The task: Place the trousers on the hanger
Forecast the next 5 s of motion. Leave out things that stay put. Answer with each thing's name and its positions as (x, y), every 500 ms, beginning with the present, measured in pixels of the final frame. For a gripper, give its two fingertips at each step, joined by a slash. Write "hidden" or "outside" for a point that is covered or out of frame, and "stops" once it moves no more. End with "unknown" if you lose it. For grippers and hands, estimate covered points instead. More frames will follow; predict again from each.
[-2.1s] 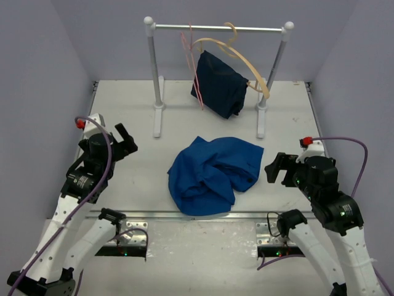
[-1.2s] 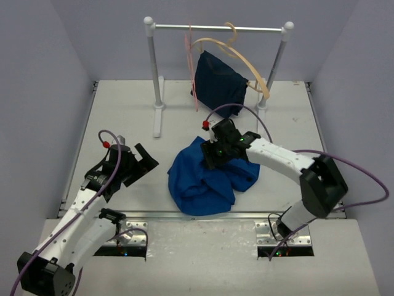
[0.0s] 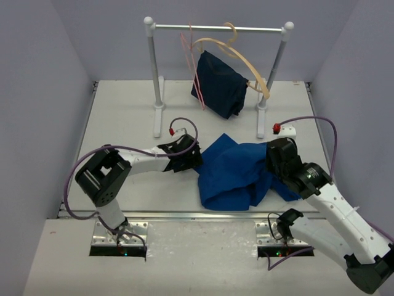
blue trousers: (241, 174) (241, 174) (211, 170) (175, 164) (177, 163) (196, 161) (206, 165) (204, 168) stops
robot's left gripper: (186, 166)/(200, 163) (198, 159)/(198, 159) (143, 145)/(143, 145) (136, 151)/(136, 151) (135, 151)/(135, 151) (123, 138)/(123, 138) (103, 157)/(103, 157) (87, 176)/(95, 153) (125, 176)/(138, 160) (115, 181)/(124, 164) (107, 175)/(118, 157)
robot's right gripper: (270, 159)/(278, 159) (261, 160)/(284, 160) (245, 160)/(267, 158) (231, 157)/(249, 159) (232, 159)/(232, 159) (285, 136)/(285, 136) (299, 148)/(299, 148) (276, 138)/(293, 146) (231, 171)/(247, 175) (248, 162)/(261, 175) (257, 157)/(271, 169)

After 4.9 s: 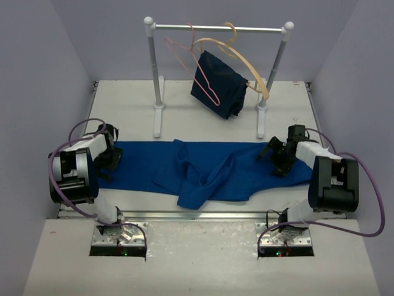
robot's left gripper: (109, 181)/(118, 164) (135, 147)/(149, 137) (153, 169)/(165, 163) (160, 169)/(163, 169) (154, 165)/(161, 164) (156, 165)/(164, 163) (155, 168)/(166, 166) (160, 168)/(164, 167) (162, 165)/(162, 165) (122, 150)/(122, 150) (92, 154)/(92, 154)
robot's right gripper: (257, 160)/(271, 173) (251, 139)/(268, 146) (247, 142)/(264, 147) (245, 146)/(260, 150) (243, 149)/(259, 154) (243, 149)/(259, 153) (243, 149)/(259, 153) (243, 148)/(258, 153) (243, 149)/(258, 153) (243, 150)/(259, 156) (244, 152)/(260, 158)

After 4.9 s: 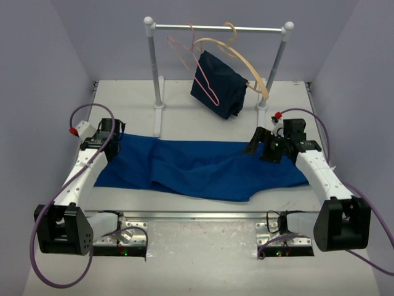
blue trousers: (201, 167) (199, 168) (198, 170) (198, 173) stops
robot's left gripper: (105, 156)/(105, 156) (85, 154)/(85, 154) (78, 162)/(90, 143) (135, 159)/(151, 145) (113, 183)/(121, 165) (107, 172)/(119, 154) (98, 154)/(114, 137) (107, 158)/(123, 143) (117, 157)/(134, 143) (117, 156)/(134, 143) (112, 150)/(128, 136)
robot's right gripper: (243, 152)/(259, 158) (243, 151)/(259, 157) (243, 152)/(259, 158) (226, 172)/(245, 172) (217, 187)/(237, 184) (196, 160)/(212, 153) (199, 167)/(203, 164) (201, 157)/(201, 157) (195, 164)/(201, 157) (199, 165)/(199, 165) (198, 144)/(198, 144)

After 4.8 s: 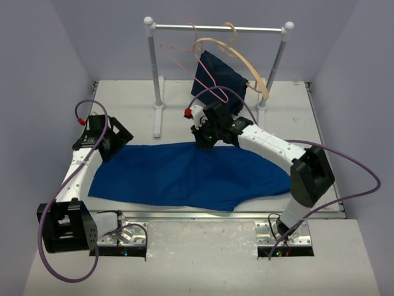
blue trousers: (198, 175) (194, 175) (191, 176) (191, 176) (191, 176) (193, 174) (197, 171) (205, 170) (212, 169) (220, 171) (222, 171)
robot's left gripper: (114, 153)/(130, 139) (107, 156)/(122, 140) (111, 160)/(124, 145) (119, 159)/(130, 147) (124, 156)/(127, 152) (121, 151)/(121, 151) (112, 143)/(119, 137) (100, 146)/(113, 132) (91, 142)/(103, 125) (108, 146)/(119, 133) (116, 148)/(123, 141)
robot's right gripper: (197, 146)/(197, 146) (199, 157)/(204, 152) (205, 155)/(215, 150) (212, 168)/(222, 163) (212, 168)/(221, 163) (212, 168)/(221, 163) (211, 170)/(221, 165) (215, 181)/(229, 177) (242, 167)/(256, 173) (246, 170)/(259, 176) (242, 168)/(254, 174)

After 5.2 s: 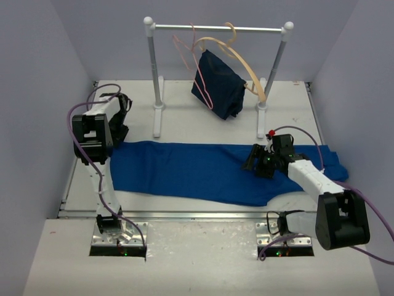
blue trousers: (222, 171) (222, 171) (222, 171) (222, 171) (222, 171) (221, 171) (220, 171) (216, 170) (214, 169) (201, 170) (190, 170)
robot's left gripper: (116, 148)/(120, 144) (114, 144)/(116, 142) (113, 146)/(117, 142) (114, 144)/(118, 140) (116, 144)/(117, 142) (116, 143)/(116, 143) (106, 143)/(106, 143) (103, 138)/(103, 138) (92, 142)/(102, 130) (138, 165)/(152, 151) (118, 171)/(129, 156)
robot's right gripper: (242, 169)/(254, 174) (240, 171)/(252, 176) (239, 170)/(251, 175) (238, 170)/(250, 175) (238, 171)/(250, 176) (238, 171)/(249, 176) (238, 171)/(250, 176) (238, 172)/(250, 177) (234, 177)/(251, 180) (221, 192)/(240, 193) (187, 189)/(208, 189)

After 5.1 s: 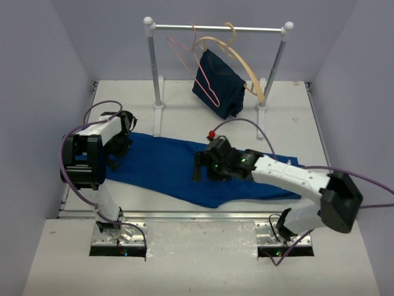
robot's left gripper: (114, 171)/(124, 156) (116, 168)/(129, 152) (117, 173)/(132, 159) (118, 173)/(133, 159) (118, 177)/(131, 163) (122, 161)/(137, 145) (145, 170)/(159, 157) (137, 174)/(150, 160) (139, 158)/(157, 145) (147, 158)/(165, 149) (149, 161)/(168, 154)
robot's right gripper: (194, 178)/(214, 177) (241, 159)/(255, 158) (246, 157)/(246, 157) (250, 153)/(250, 153) (257, 158)/(260, 158) (258, 154)/(275, 158) (267, 173)/(283, 186) (271, 154)/(287, 165) (264, 136)/(282, 148) (280, 167)/(289, 185) (290, 159)/(295, 177)

